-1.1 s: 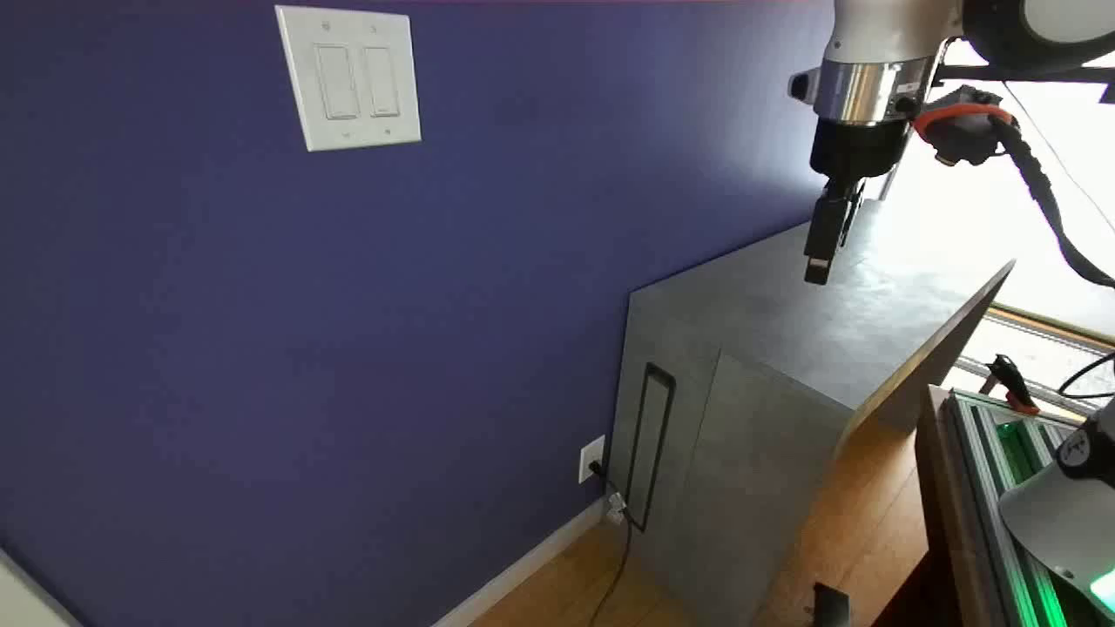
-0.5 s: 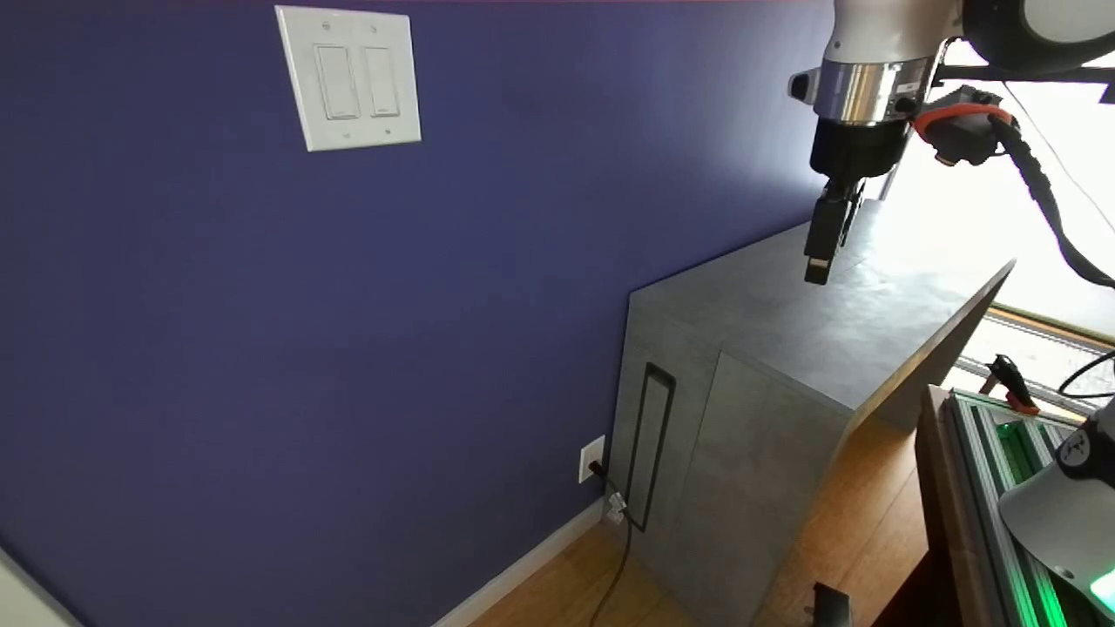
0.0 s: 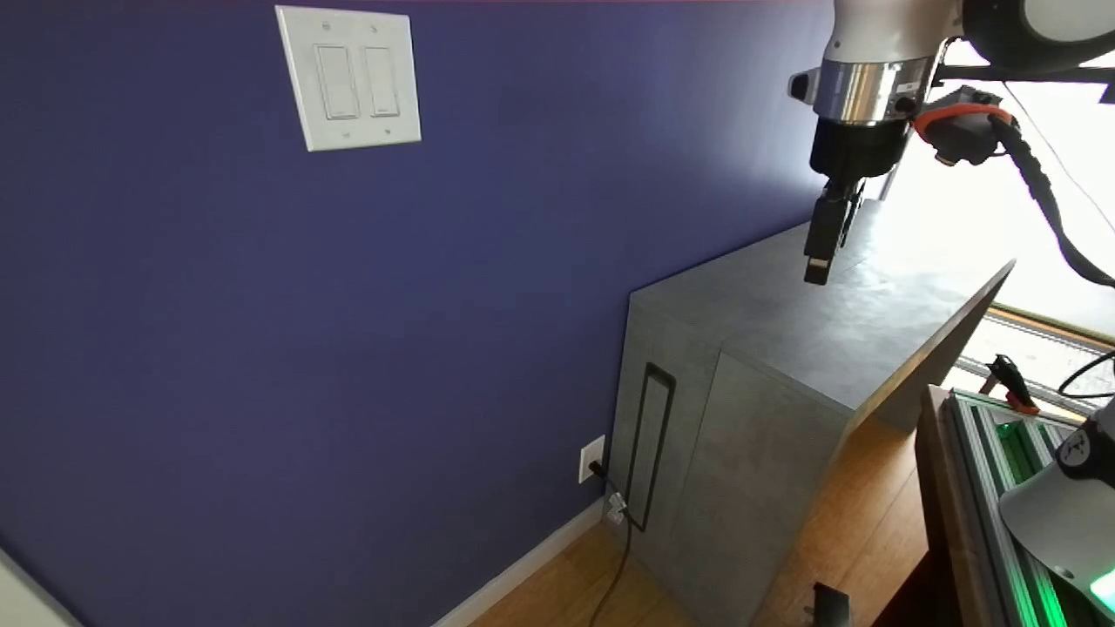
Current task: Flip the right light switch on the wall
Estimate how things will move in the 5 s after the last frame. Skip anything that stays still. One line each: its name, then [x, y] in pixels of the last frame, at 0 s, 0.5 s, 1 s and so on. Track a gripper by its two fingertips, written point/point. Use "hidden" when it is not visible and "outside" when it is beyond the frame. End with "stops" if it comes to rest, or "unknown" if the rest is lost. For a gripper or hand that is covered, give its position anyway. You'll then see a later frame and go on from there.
gripper: [830, 244]/[812, 279] [807, 242]/[784, 262] [763, 208]/[733, 212] [676, 172]/[625, 146] [562, 153]/[520, 126] [468, 115]/[463, 111] [412, 110]/[411, 109] [400, 106]/[400, 106] [390, 97]/[389, 96] [380, 107]/[380, 106] [380, 109]/[379, 108]

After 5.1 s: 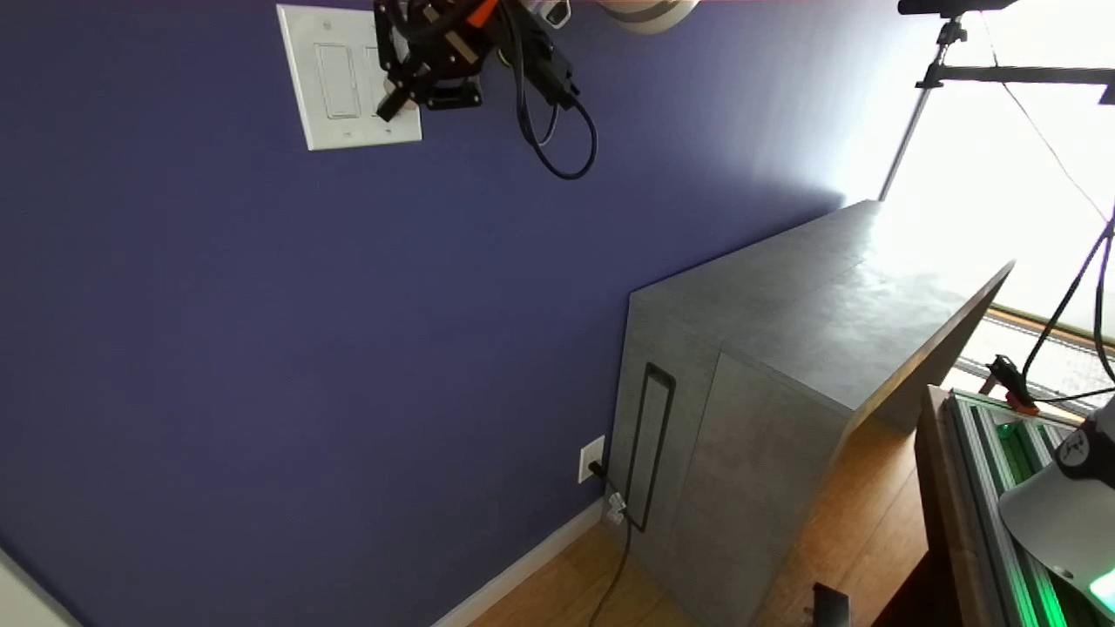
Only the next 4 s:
gripper: [380, 113]/[380, 113] [448, 141]/[434, 135] [590, 71]/[544, 60] outside outside outside stops

